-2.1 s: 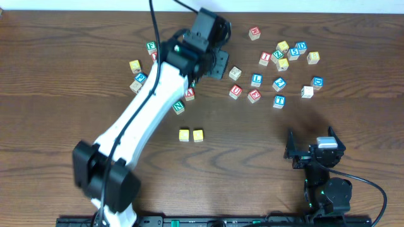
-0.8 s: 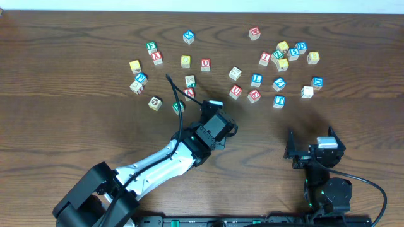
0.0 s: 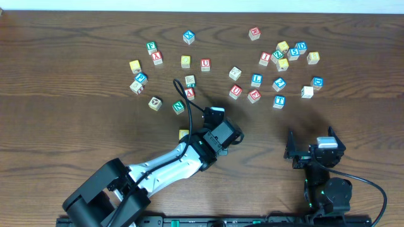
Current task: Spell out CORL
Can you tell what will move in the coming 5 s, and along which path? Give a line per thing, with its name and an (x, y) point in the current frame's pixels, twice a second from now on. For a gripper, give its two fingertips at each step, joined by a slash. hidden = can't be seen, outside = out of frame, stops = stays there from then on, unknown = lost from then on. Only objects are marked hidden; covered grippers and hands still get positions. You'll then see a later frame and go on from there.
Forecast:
robot's left gripper: (211, 134)/(218, 135) (209, 136)/(216, 137) (207, 135)/(218, 137) (208, 134)/(220, 136) (210, 111)/(227, 115) (214, 103)/(236, 110) (206, 78)/(229, 87) (220, 69)/(242, 78) (234, 74)/(254, 85) (195, 61)/(215, 70) (155, 94)/(178, 102)

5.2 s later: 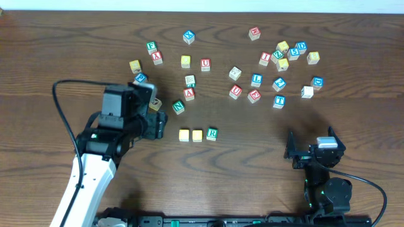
robot's left gripper: (145, 110)/(168, 116) (138, 117)/(168, 123) stops
robot's right gripper: (292, 129)/(327, 127) (292, 129)/(327, 127) (278, 127)/(312, 117) (245, 89)/(273, 78) (232, 80)/(259, 78) (241, 69)/(267, 76) (243, 75)/(265, 82) (249, 78)/(269, 84) (250, 76)/(266, 81) (250, 77)/(264, 82) (253, 77)/(261, 80)

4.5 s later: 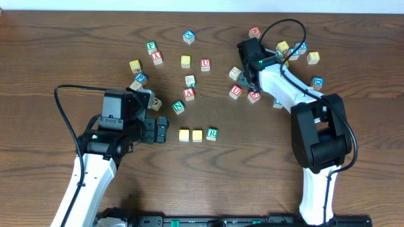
robot's right gripper: (250, 77)/(264, 82) (253, 77)/(261, 80) (255, 78)/(260, 79) (256, 79)/(261, 81) (257, 74)/(262, 75) (242, 91)/(247, 92) (236, 107)/(241, 108) (228, 128)/(233, 128) (224, 135)/(230, 135) stops

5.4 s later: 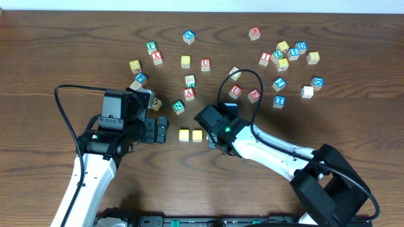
robot's right gripper: (222, 136)/(228, 136) (221, 135)/(229, 136) (220, 135)/(230, 135) (219, 132)/(231, 133) (222, 127)/(232, 127) (242, 120)/(243, 120) (242, 131)/(242, 131) (236, 133)/(236, 133) (233, 129)/(233, 129) (226, 131)/(226, 131) (224, 132)/(224, 132)

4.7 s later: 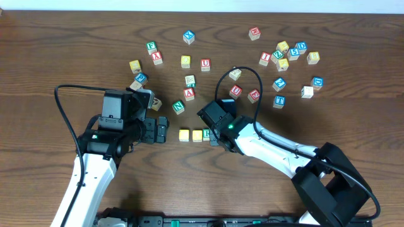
robot's right gripper: (225, 132)/(225, 132) (223, 131)/(223, 131) (220, 132)/(220, 132) (220, 133)/(220, 133) (220, 133)/(220, 133) (220, 133)/(220, 133) (220, 133)/(220, 133) (221, 134)/(221, 134) (225, 123)/(225, 123) (220, 110)/(220, 110) (211, 116)/(211, 116)

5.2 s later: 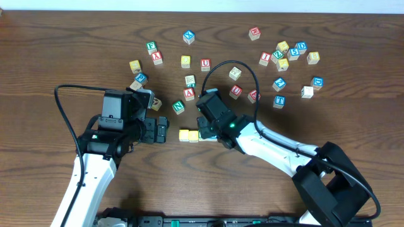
robot's right gripper: (207, 120)/(207, 120) (207, 123)/(207, 123) (207, 125)/(207, 125) (205, 128)/(205, 128) (205, 128)/(205, 128) (210, 118)/(210, 118) (238, 107)/(238, 107) (243, 93)/(274, 94) (245, 90)/(279, 92) stops

